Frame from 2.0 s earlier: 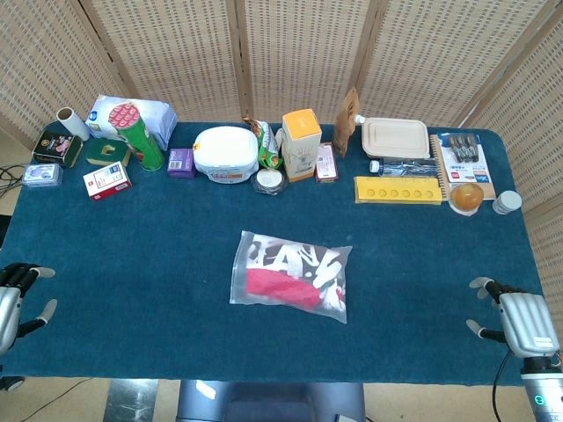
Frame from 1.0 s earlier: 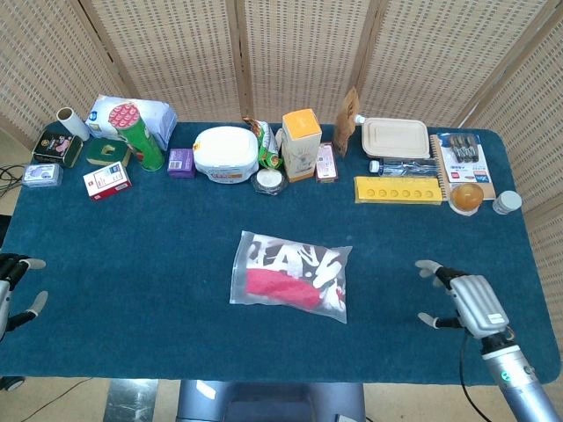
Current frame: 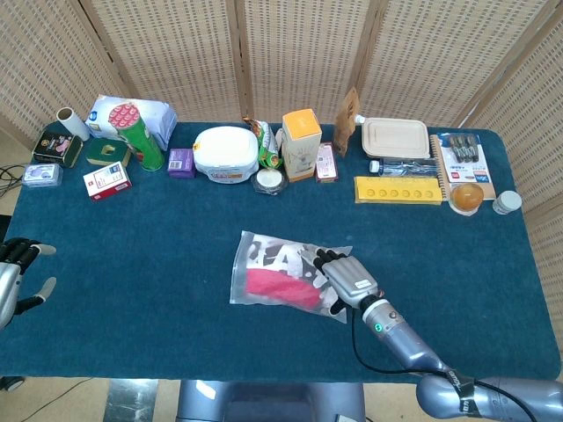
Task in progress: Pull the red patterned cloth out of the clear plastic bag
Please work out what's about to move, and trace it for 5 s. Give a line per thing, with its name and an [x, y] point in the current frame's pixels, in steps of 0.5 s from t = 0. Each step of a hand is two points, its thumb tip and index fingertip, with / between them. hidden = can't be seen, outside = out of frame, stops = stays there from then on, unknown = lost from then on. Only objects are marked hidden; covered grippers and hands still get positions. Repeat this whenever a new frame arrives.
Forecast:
clear plastic bag: [290, 275] [289, 274] [303, 269] [291, 276] [284, 288] [275, 299] [272, 304] [267, 308] [261, 310] stops
red patterned cloth: [294, 276] [293, 275] [305, 270] [293, 278] [287, 288] [278, 300] [274, 305] [269, 309] [264, 311] stops
left hand: [54, 279]/[55, 251] [51, 280]/[52, 252] [53, 281]/[54, 254] [62, 284]/[64, 257] [77, 281]/[81, 253] [114, 279]/[122, 252] [149, 279]/[163, 257] [187, 290]/[204, 269] [204, 295]/[219, 270] [210, 298]/[235, 271] [213, 298]/[242, 273]
right hand: [331, 313]/[302, 253] [308, 304]/[288, 248] [318, 296]/[300, 245] [305, 293]/[289, 252] [304, 301]/[292, 262] [298, 310]/[283, 271] [296, 316]/[280, 274] [291, 319]/[274, 277] [288, 321]/[270, 280] stops

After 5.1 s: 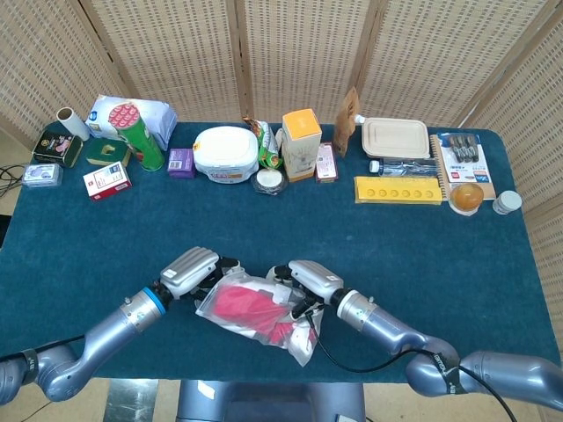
clear plastic bag: [259, 310] [262, 305] [263, 305] [274, 299] [284, 292] [280, 292] [275, 296] [276, 299] stops
red patterned cloth: [260, 311] [261, 305] [260, 305] [270, 299] [277, 293] [271, 291] [266, 294] [266, 296] stops
left hand: [214, 297]/[243, 273] [208, 289]/[224, 268] [203, 287]/[216, 269] [213, 289]/[223, 272] [219, 290]/[226, 273] [214, 285]/[223, 267] [212, 285]/[223, 265] [213, 291]/[224, 269] [213, 295]/[223, 273] stops
right hand: [288, 319]/[269, 279] [292, 314]/[277, 276] [294, 314]/[279, 277] [304, 307]/[288, 273] [329, 289]/[306, 251] [333, 284]/[321, 230] [338, 282]/[329, 230] [348, 297]/[334, 257] [354, 313]/[336, 281] [355, 324]/[328, 293] [353, 328]/[319, 300]

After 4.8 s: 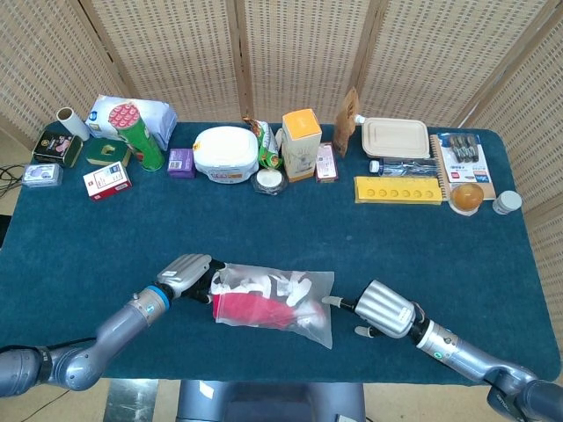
right hand: [355, 330]/[323, 300] [350, 326]/[314, 301] [357, 324]/[318, 288] [362, 333]/[321, 298] [352, 336]/[320, 314] [340, 333]/[314, 320] [330, 332]/[306, 322] [326, 331]/[303, 321] [325, 331]/[303, 320] [327, 331]/[304, 321] [334, 328]/[312, 319]

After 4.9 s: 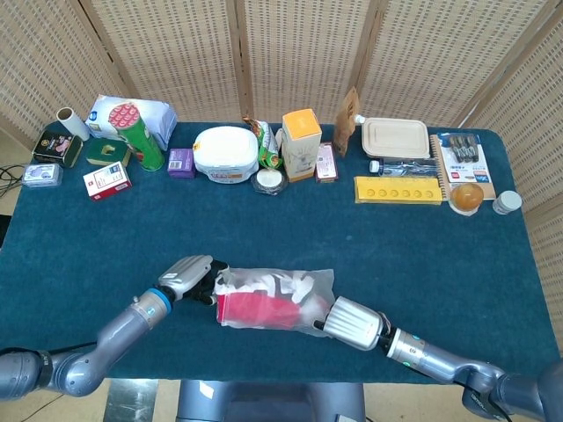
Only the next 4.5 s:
clear plastic bag: [279, 302] [294, 291] [309, 281] [325, 275] stops
red patterned cloth: [268, 300] [258, 291] [245, 281] [191, 265] [199, 260] [215, 242] [206, 229] stops
left hand: [217, 299]/[225, 276] [205, 287]/[215, 266] [190, 275]/[202, 256] [161, 258]/[170, 236] [181, 252]/[193, 231] [203, 248]/[211, 191] [172, 254]/[176, 185] [118, 269]/[118, 207] [69, 288]/[64, 236] [48, 312]/[41, 266]
right hand: [331, 331]/[308, 321] [346, 319]/[326, 310] [362, 307]/[345, 298] [378, 298]/[363, 289] [386, 290]/[366, 275] [403, 284]/[375, 249] [412, 281]/[382, 236] [439, 275]/[422, 235] [476, 275]/[473, 242] [515, 295]/[520, 266]

